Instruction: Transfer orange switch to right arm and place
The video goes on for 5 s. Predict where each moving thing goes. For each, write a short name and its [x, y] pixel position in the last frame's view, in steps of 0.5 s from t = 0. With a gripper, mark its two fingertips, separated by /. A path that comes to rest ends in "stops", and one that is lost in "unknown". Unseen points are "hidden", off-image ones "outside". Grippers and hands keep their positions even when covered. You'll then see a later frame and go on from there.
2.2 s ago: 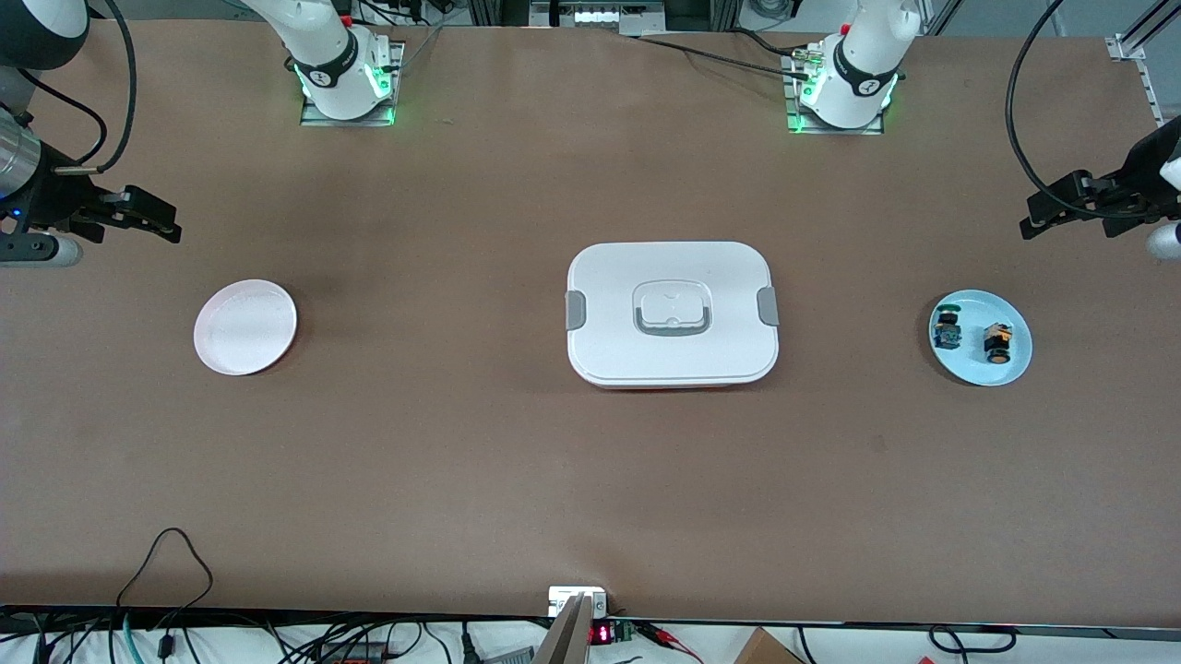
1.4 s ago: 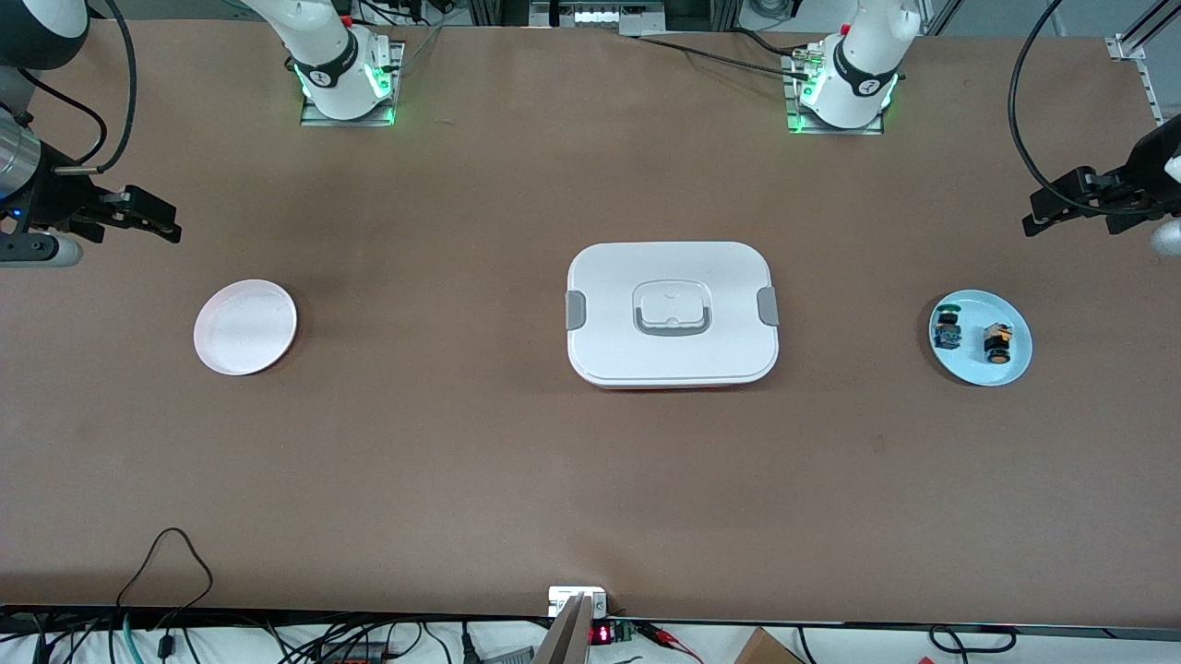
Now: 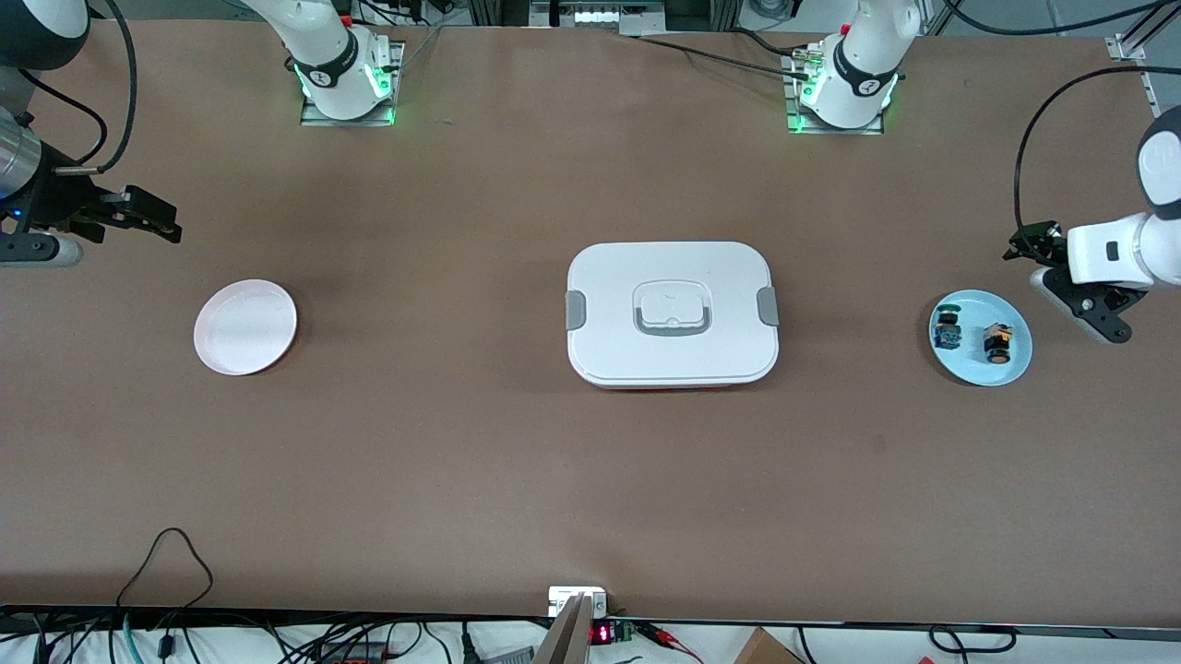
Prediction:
orange and black switch: [998, 343] [998, 343] [998, 343] [998, 343] [998, 343] [998, 343] [998, 343] [998, 343] [1006, 352] [940, 324] [791, 300]
robot's left gripper: [1008, 256]/[1054, 295] [1040, 289]/[1056, 341] [1028, 308]/[1025, 356] [1023, 309]/[1019, 353] [1007, 316]/[1004, 359] [1002, 319]/[1000, 361] [996, 324]/[993, 362] [994, 333]/[991, 363] [1003, 340]/[999, 371] [939, 304]/[933, 342] [795, 271]/[786, 316]
robot's right gripper: [102, 237]/[172, 237] [96, 233]/[168, 233] [86, 227]/[159, 227] [88, 220]/[161, 220] [87, 222]/[160, 222] [83, 208]/[157, 205] [83, 218]/[158, 215] [88, 221]/[162, 219] [91, 223]/[164, 220] [144, 218]/[206, 207] [276, 195]/[311, 166]

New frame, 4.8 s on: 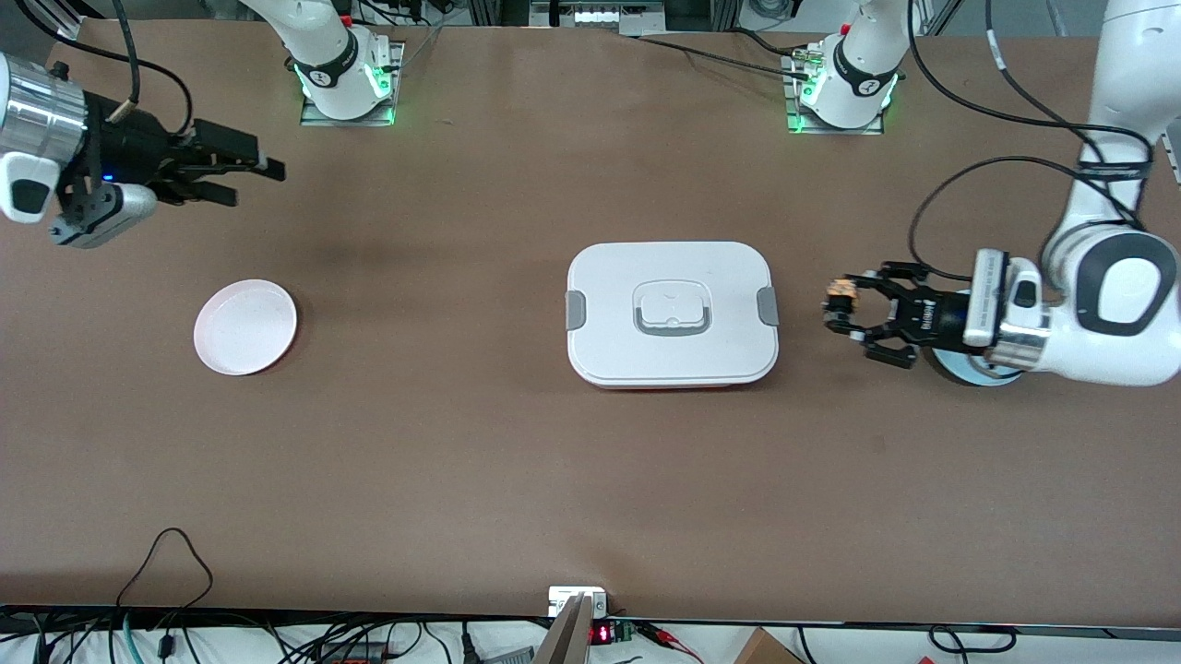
orange and black switch: [840, 304] [686, 290] [551, 269] [477, 245] stops
robot's left gripper: [840, 282]/[831, 324] [692, 262]/[684, 315] [543, 241]/[543, 302] [461, 210]/[469, 272] stops
robot's right gripper: [234, 200]/[278, 176] [351, 205]/[364, 175] [405, 208]/[398, 187] [432, 215]/[420, 201] [446, 233]/[422, 236] [464, 227]/[443, 231] [468, 238]/[446, 243] [479, 233]/[459, 238] [480, 231]/[461, 235] [483, 224]/[467, 227] [483, 221]/[474, 221]

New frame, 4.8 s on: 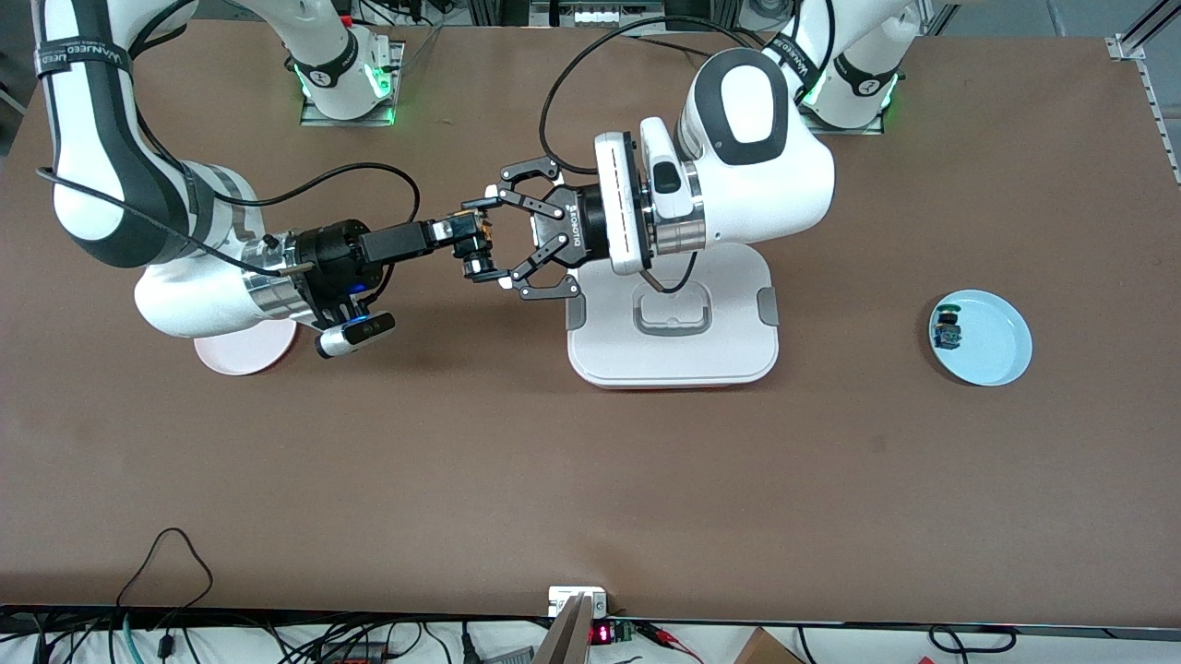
orange and black switch: [472, 245] [472, 246] [472, 247] [453, 248] [408, 250] [355, 255] [288, 267] [246, 285] [241, 299] [235, 313] [233, 325]
robot's left gripper: [461, 212]/[471, 275] [461, 212]/[471, 275] [484, 220]/[502, 306] [634, 298]/[652, 390] [841, 383]/[856, 461] [1027, 426]/[1067, 496] [1120, 419]/[1179, 483] [1142, 367]/outside [1045, 265]/[1135, 300] [1017, 218]/[1093, 216] [1018, 222]/[1089, 214]
robot's right gripper: [483, 221]/[474, 221] [483, 221]/[474, 221] [480, 224]/[472, 225] [479, 225]/[473, 223] [412, 226]/[416, 221] [346, 246]/[360, 241] [273, 257]/[292, 252] [230, 278]/[249, 272] [216, 289]/[233, 280] [197, 307]/[209, 294] [216, 333]/[222, 318]

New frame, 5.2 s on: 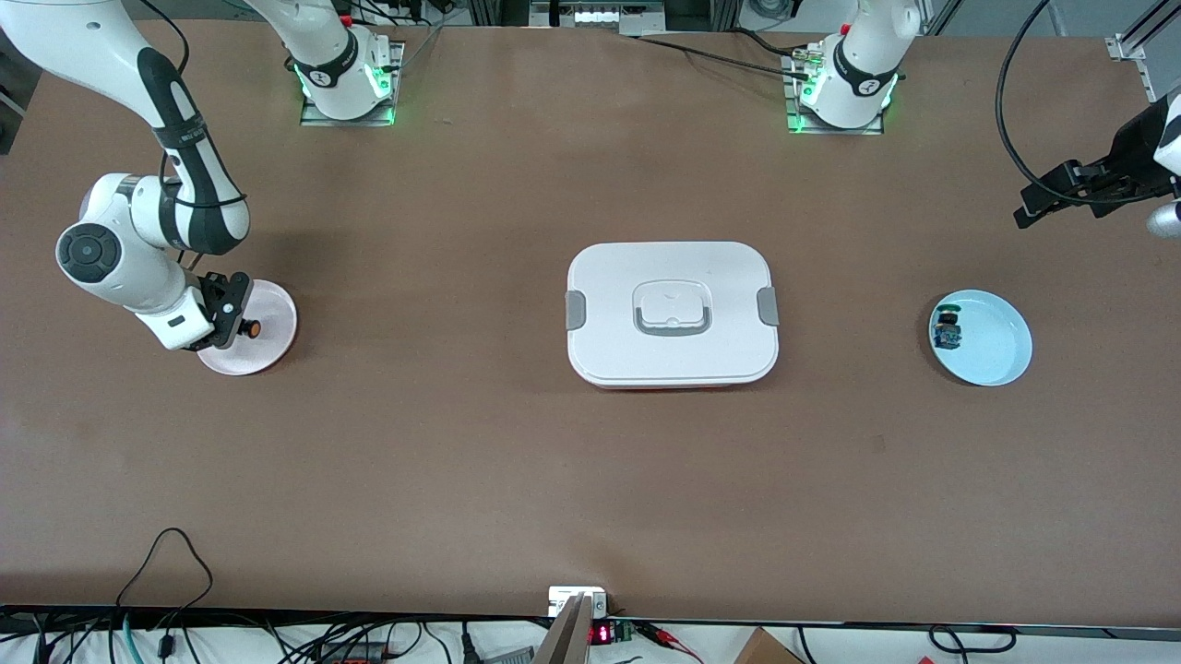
robot's left gripper: [1019, 221]/[1090, 212] [1044, 221]/[1114, 208] [1049, 237]/[1118, 224] [1050, 246]/[1120, 233] [1054, 246]/[1130, 233] stops
robot's right gripper: [221, 333]/[227, 318] [235, 331]/[240, 316] [223, 337]/[236, 308] [181, 343]/[208, 294] [166, 345]/[202, 296] [171, 309]/[219, 269] [186, 240]/[245, 230] [127, 271]/[201, 267] [92, 270]/[163, 280] [106, 254]/[176, 261] [125, 233]/[196, 237]

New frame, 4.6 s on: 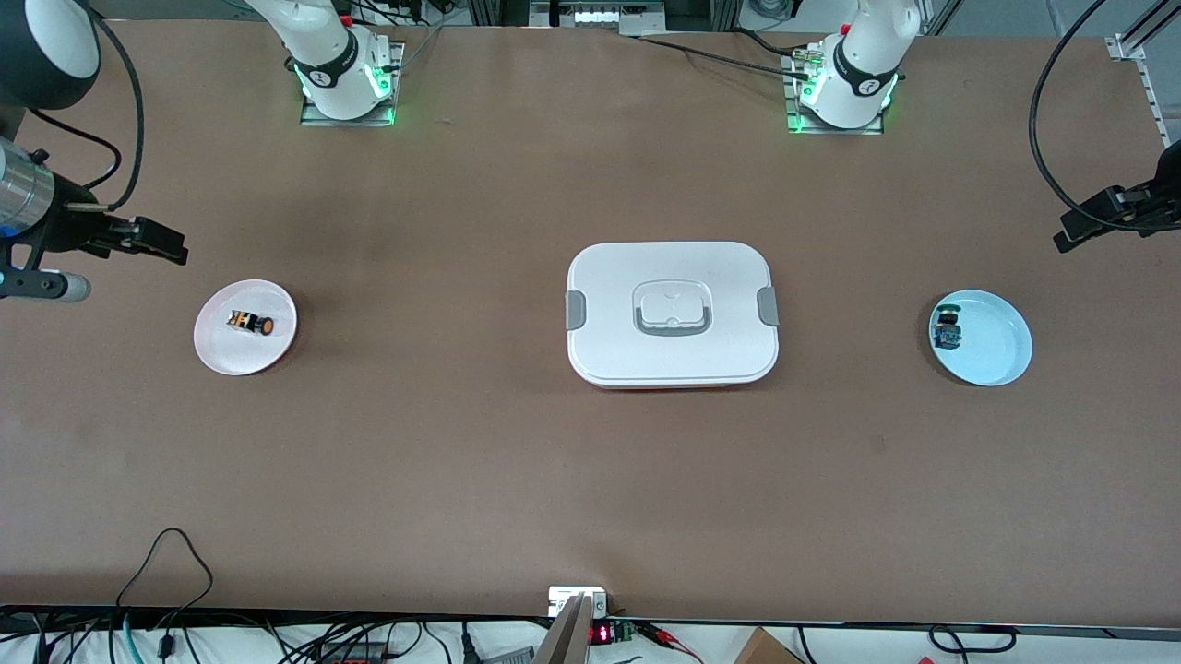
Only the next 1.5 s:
robot's right gripper: [109, 251]/[179, 258] [120, 235]/[190, 237] [113, 237]/[183, 238] [97, 237]/[168, 237]

